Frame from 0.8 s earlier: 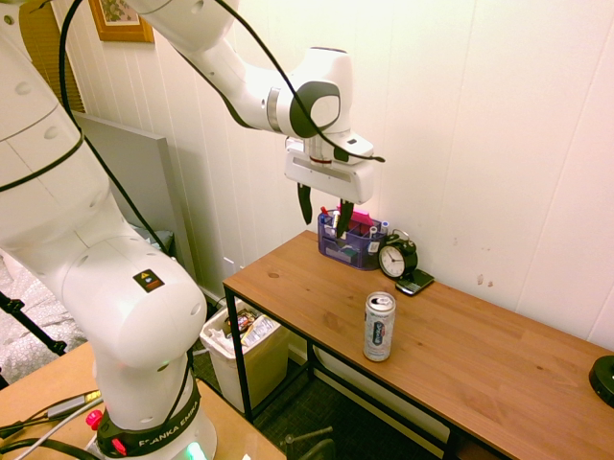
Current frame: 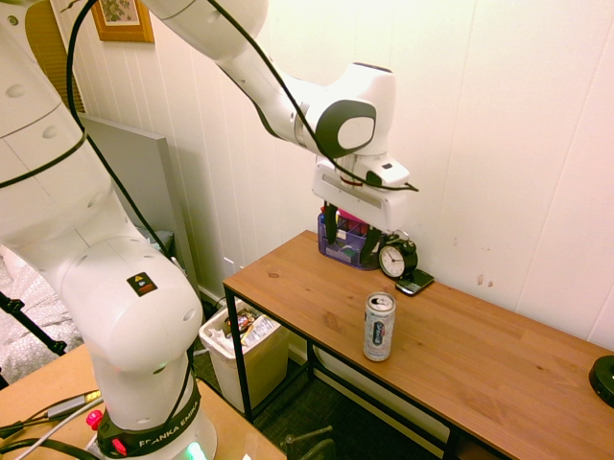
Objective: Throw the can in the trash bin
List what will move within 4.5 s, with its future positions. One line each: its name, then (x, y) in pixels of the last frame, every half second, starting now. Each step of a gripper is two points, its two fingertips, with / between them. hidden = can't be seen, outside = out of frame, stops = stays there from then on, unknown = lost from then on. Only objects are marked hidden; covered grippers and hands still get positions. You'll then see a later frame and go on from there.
silver drink can: (379, 327) (379, 327) (379, 327) (379, 327) (381, 328) (353, 278) (283, 225) (233, 210) (235, 228) (238, 232)
gripper: (364, 263)/(335, 245) (368, 304)/(339, 281) (382, 331)/(355, 307) (395, 332)/(369, 308) (394, 332)/(373, 313) (376, 302)/(362, 292) (266, 200)/(254, 197) (230, 207)/(218, 205) (237, 215)/(226, 213) (252, 210)/(233, 207)

